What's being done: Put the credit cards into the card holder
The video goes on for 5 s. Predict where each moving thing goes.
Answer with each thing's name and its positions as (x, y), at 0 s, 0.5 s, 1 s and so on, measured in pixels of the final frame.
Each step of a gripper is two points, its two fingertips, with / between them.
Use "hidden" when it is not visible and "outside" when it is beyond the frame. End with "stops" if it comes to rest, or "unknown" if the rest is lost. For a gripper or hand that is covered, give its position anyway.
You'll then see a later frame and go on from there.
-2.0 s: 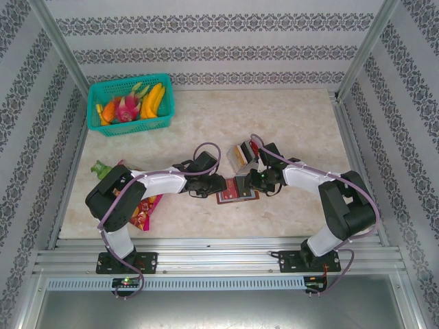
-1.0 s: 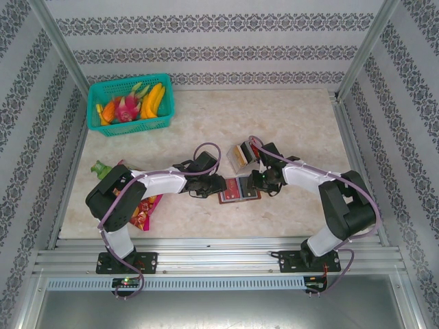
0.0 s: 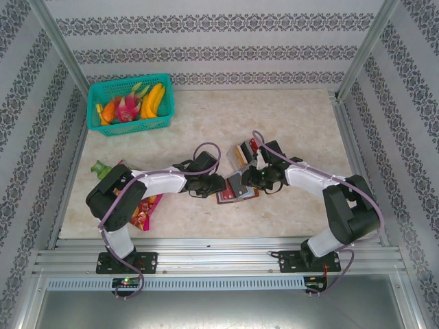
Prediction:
robot's left gripper: (215, 191)/(223, 188) (215, 191)/(223, 188) (215, 191)/(223, 188) (214, 190)/(222, 188) (207, 187)/(216, 184) (209, 185)/(219, 182) (220, 184)/(230, 181) (220, 185)/(230, 182) (218, 186)/(229, 182) (220, 187)/(229, 184) (222, 168)/(232, 163)
robot's right gripper: (242, 183)/(247, 184) (240, 182)/(245, 183) (236, 183)/(241, 185) (229, 185)/(235, 187) (224, 187)/(230, 189) (238, 175)/(245, 176) (245, 179)/(252, 180) (246, 178)/(253, 179) (246, 179)/(253, 180) (246, 179)/(252, 181) (251, 152)/(257, 152)

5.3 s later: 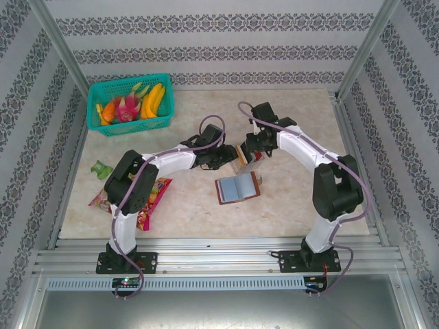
black credit card: (246, 153) (247, 155) (247, 156) (247, 156) (248, 156) (248, 155) (248, 153) (248, 153) (247, 166) (244, 180) (240, 185)
robot's left gripper: (225, 162)/(235, 157) (227, 160)/(236, 154) (228, 162)/(237, 155) (228, 162)/(236, 156) (229, 162)/(237, 155) (229, 161)/(237, 155) (229, 161)/(237, 155) (230, 161)/(237, 155) (221, 159)/(230, 153) (215, 184)/(224, 180) (216, 186)/(225, 182)
robot's right gripper: (251, 147)/(258, 146) (247, 149)/(254, 147) (247, 151)/(253, 148) (248, 150)/(253, 147) (249, 149)/(254, 146) (250, 147)/(253, 146) (249, 143)/(250, 143) (248, 147)/(248, 147) (253, 153)/(254, 153) (247, 176)/(248, 176) (245, 182)/(246, 182)

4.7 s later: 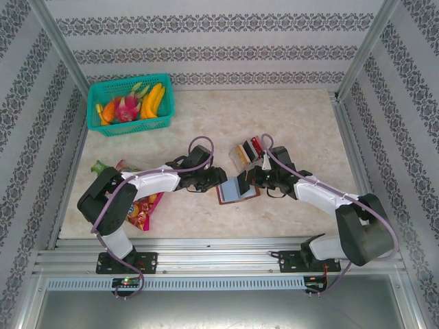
brown card holder wallet: (238, 188) (234, 190) (233, 189) (233, 189) (233, 189) (233, 190) (233, 191) (232, 192) (231, 193) (229, 196) (228, 197)
black credit card: (244, 182) (238, 187) (236, 188) (237, 186) (238, 183) (236, 186) (233, 189) (231, 189) (229, 190) (224, 194) (223, 195)
robot's left gripper: (215, 185)/(225, 180) (216, 189)/(225, 185) (216, 189)/(224, 185) (216, 189)/(224, 185) (216, 189)/(224, 185) (215, 189)/(224, 185) (215, 189)/(224, 185) (215, 189)/(223, 185) (214, 190)/(222, 186) (213, 190)/(221, 186) (210, 191)/(218, 188)
robot's right gripper: (247, 177)/(248, 178) (244, 183)/(244, 183) (241, 185)/(241, 185) (242, 181)/(243, 181) (243, 178)/(243, 179) (241, 181)/(241, 181) (237, 185)/(237, 185) (233, 188)/(233, 188) (234, 185)/(235, 186) (228, 190)/(231, 192) (231, 195)/(235, 196)

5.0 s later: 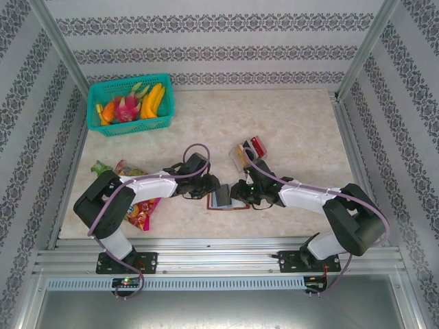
robot's left gripper: (210, 191)/(218, 188) (208, 194)/(215, 191) (208, 194)/(215, 191) (209, 182)/(218, 178) (227, 158)/(237, 153) stops
robot's right gripper: (231, 195)/(235, 196) (228, 198)/(231, 199) (224, 199)/(227, 200) (246, 160)/(254, 161) (254, 143)/(261, 142) (248, 148)/(256, 146) (250, 150)/(257, 147) (251, 148)/(255, 146) (253, 146)/(254, 146) (245, 149)/(249, 147) (241, 151)/(247, 149)

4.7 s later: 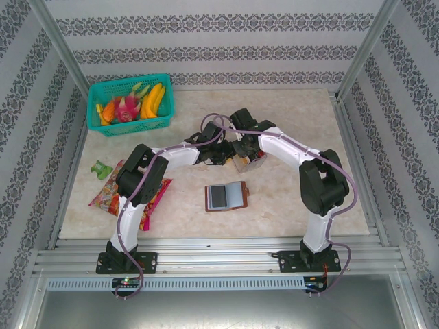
gold credit card: (243, 157) (242, 157) (242, 157) (242, 156) (242, 156) (242, 156) (242, 157) (241, 156) (242, 155) (247, 151) (242, 146)
robot's left gripper: (232, 158)/(237, 153) (227, 159)/(234, 153) (216, 154)/(223, 147) (215, 156)/(222, 149) (215, 156)/(221, 150) (215, 156)/(221, 150) (215, 156)/(222, 150) (215, 157)/(222, 150) (215, 157)/(222, 150) (214, 155)/(221, 149) (221, 150)/(228, 142)
robot's right gripper: (242, 151)/(247, 148) (240, 152)/(246, 149) (237, 154)/(244, 150) (240, 153)/(244, 151) (242, 151)/(244, 149) (239, 152)/(244, 149) (239, 154)/(245, 151) (241, 152)/(245, 150) (244, 150)/(244, 149) (244, 143)/(244, 143) (250, 142)/(251, 142)

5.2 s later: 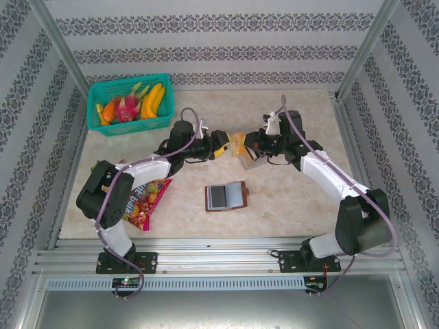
gold credit card: (237, 144) (228, 153) (219, 166) (219, 188) (223, 196) (226, 197) (228, 197) (230, 196) (234, 196) stops
robot's left gripper: (227, 147)/(232, 140) (231, 140)/(231, 140) (212, 164)/(213, 164) (217, 187)/(218, 187) (220, 194)/(221, 194) (222, 194)/(222, 193) (225, 193)/(225, 193) (229, 193)/(229, 193) (232, 194)/(234, 193) (227, 195)/(229, 194) (231, 195)/(233, 194)
robot's right gripper: (242, 142)/(243, 142) (241, 140)/(242, 140) (235, 163)/(236, 163) (232, 192)/(233, 192) (239, 196)/(240, 196) (240, 195)/(243, 195) (245, 193)/(249, 193) stops

